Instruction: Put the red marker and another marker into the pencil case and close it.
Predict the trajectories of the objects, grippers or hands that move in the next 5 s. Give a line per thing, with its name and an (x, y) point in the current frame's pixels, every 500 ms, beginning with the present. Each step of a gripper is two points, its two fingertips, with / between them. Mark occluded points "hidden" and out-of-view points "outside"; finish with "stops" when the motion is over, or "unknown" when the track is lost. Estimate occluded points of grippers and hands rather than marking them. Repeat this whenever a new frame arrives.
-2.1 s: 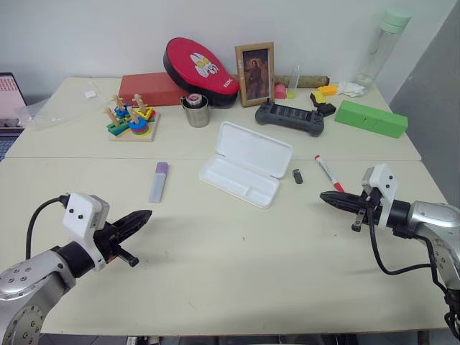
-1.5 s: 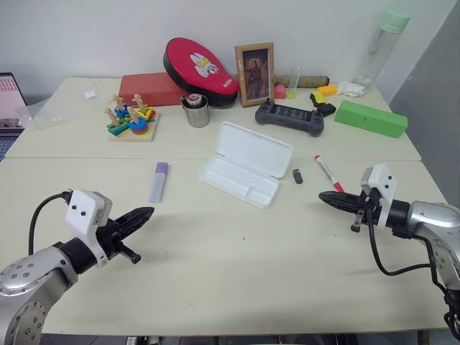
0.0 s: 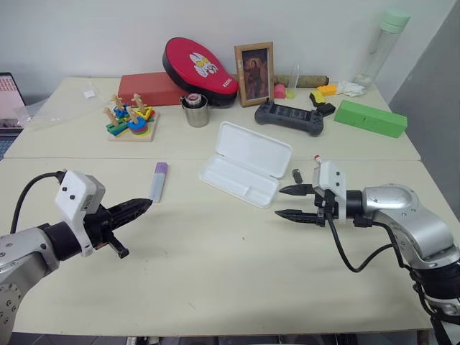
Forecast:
white plastic pencil case: (247, 165) (247, 165) (247, 166) (243, 172) (232, 182) (232, 196) (236, 209) (238, 218) stops
left gripper: (151, 200)/(152, 202) (151, 192)/(152, 194) (152, 189)/(153, 191) (155, 188)/(157, 190) (159, 188)/(160, 190) (160, 185)/(161, 188) (160, 184)/(161, 186) (161, 182)/(162, 184) (163, 183)/(164, 185) (172, 185)/(174, 188) (191, 185)/(193, 188)
right gripper: (279, 190)/(275, 212) (257, 192)/(255, 217) (257, 199)/(256, 218) (259, 205)/(258, 214) (259, 218)/(258, 224) (266, 235)/(265, 243) (269, 242)/(270, 256) (267, 243)/(271, 266) (269, 215)/(273, 252) (289, 182)/(284, 215) (322, 163)/(305, 183)

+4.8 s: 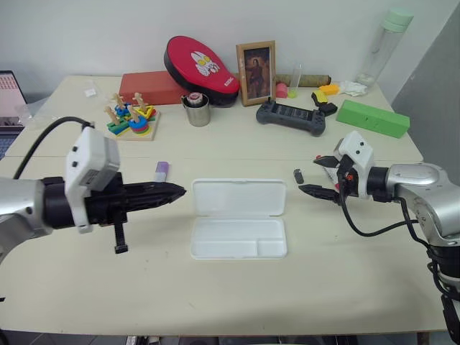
red and white marker: (330, 175) (328, 173) (328, 173) (324, 174) (308, 173) (257, 203) (252, 222) (252, 229) (252, 233) stops
left gripper: (184, 188)/(186, 191) (201, 181)/(203, 184) (201, 180)/(203, 183) (201, 178)/(203, 181) (200, 175)/(201, 178) (193, 160)/(194, 162) (190, 155)/(193, 158) (183, 150)/(186, 154) (152, 136)/(165, 145) (123, 157)/(147, 161) (134, 174)/(163, 174)
right gripper: (313, 162)/(298, 187) (334, 164)/(315, 176) (332, 168)/(312, 174) (324, 169)/(318, 173) (304, 166)/(300, 173) (250, 196)/(248, 207) (245, 216)/(243, 225) (245, 195)/(242, 217) (249, 172)/(247, 204) (254, 153)/(249, 184) (257, 147)/(251, 177)

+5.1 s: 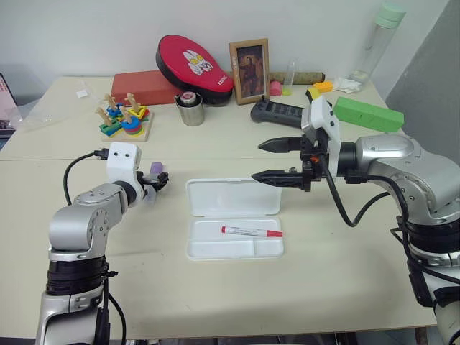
purple highlighter marker: (154, 183) (154, 183) (150, 169) (145, 151) (153, 132) (199, 202) (217, 237) (218, 246) stops
left gripper: (138, 176)/(167, 176) (143, 182)/(167, 183) (143, 165)/(161, 170) (140, 146)/(158, 153) (149, 124)/(167, 134) (198, 193)/(207, 209) (218, 229)/(223, 246) (221, 238)/(224, 255) (224, 237)/(226, 257) (228, 224)/(229, 261) (206, 187)/(214, 224)
right gripper: (258, 147)/(251, 176) (258, 147)/(252, 176) (264, 152)/(260, 182) (272, 158)/(269, 190) (282, 167)/(282, 201) (285, 169)/(286, 201) (286, 170)/(287, 202) (287, 171)/(287, 203) (288, 170)/(288, 202) (290, 169)/(289, 201) (290, 179)/(289, 198)

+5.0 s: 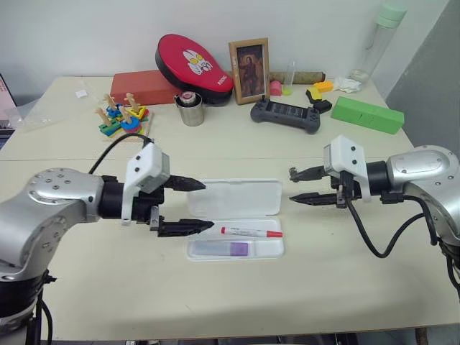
red and white marker: (252, 233) (252, 233) (252, 233) (250, 232) (247, 231) (247, 231) (247, 231) (245, 232) (244, 234) (243, 229) (243, 223)
left gripper: (206, 187)/(214, 224) (195, 169)/(208, 206) (194, 165)/(207, 202) (193, 163)/(207, 199) (192, 161)/(206, 196) (194, 161)/(208, 197) (195, 162)/(210, 197) (195, 161)/(210, 196) (195, 160)/(211, 195) (196, 163)/(211, 200) (198, 167)/(212, 207)
right gripper: (290, 179)/(289, 198) (289, 203)/(288, 206) (282, 224)/(280, 227) (280, 228)/(279, 231) (279, 231)/(277, 234) (276, 229)/(274, 233) (272, 228)/(271, 231) (273, 228)/(272, 232) (275, 229)/(273, 233) (281, 195)/(278, 204) (293, 153)/(287, 170)

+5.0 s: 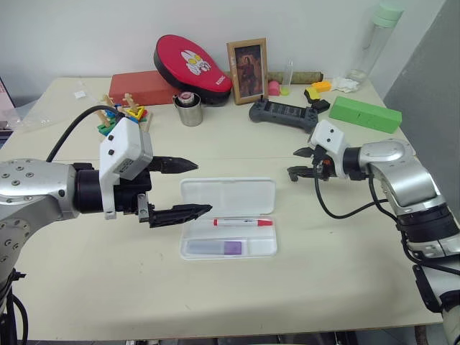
small black eraser: (295, 175) (295, 175) (295, 173) (295, 171) (299, 185) (268, 214) (260, 232) (261, 239) stops
left gripper: (198, 167)/(212, 207) (213, 160)/(226, 204) (213, 153)/(226, 196) (213, 152)/(226, 195) (213, 163)/(227, 205) (219, 166)/(230, 207) (217, 156)/(228, 195) (215, 149)/(228, 188) (212, 144)/(226, 183) (208, 138)/(223, 175) (198, 135)/(215, 168)
right gripper: (293, 153)/(287, 170) (301, 158)/(286, 172) (301, 169)/(291, 178) (300, 169)/(294, 175) (303, 182)/(299, 190) (270, 209)/(268, 217) (263, 228)/(262, 237) (262, 236)/(261, 244) (265, 219)/(263, 235) (267, 189)/(267, 219) (274, 176)/(272, 196)

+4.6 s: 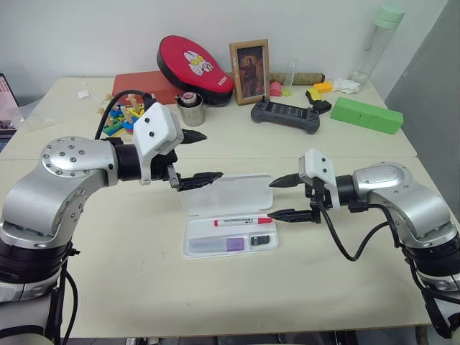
white plastic pencil case: (229, 216) (229, 216) (229, 216) (229, 216) (229, 216) (228, 217) (228, 224) (231, 236) stops
left gripper: (207, 137)/(223, 174) (196, 135)/(213, 167) (184, 132)/(203, 160) (184, 143)/(194, 157) (190, 159)/(192, 163) (205, 173)/(207, 176) (215, 189)/(216, 193) (226, 219)/(228, 224) (230, 224)/(231, 229) (221, 224)/(223, 228) (166, 201)/(168, 203)
right gripper: (269, 185)/(267, 215) (275, 174)/(273, 191) (281, 163)/(280, 167) (289, 166)/(287, 168) (296, 173)/(295, 176) (294, 174)/(293, 176) (292, 174)/(291, 177) (291, 172)/(290, 175) (290, 175)/(290, 178) (294, 178)/(293, 181) (314, 181)/(313, 183)

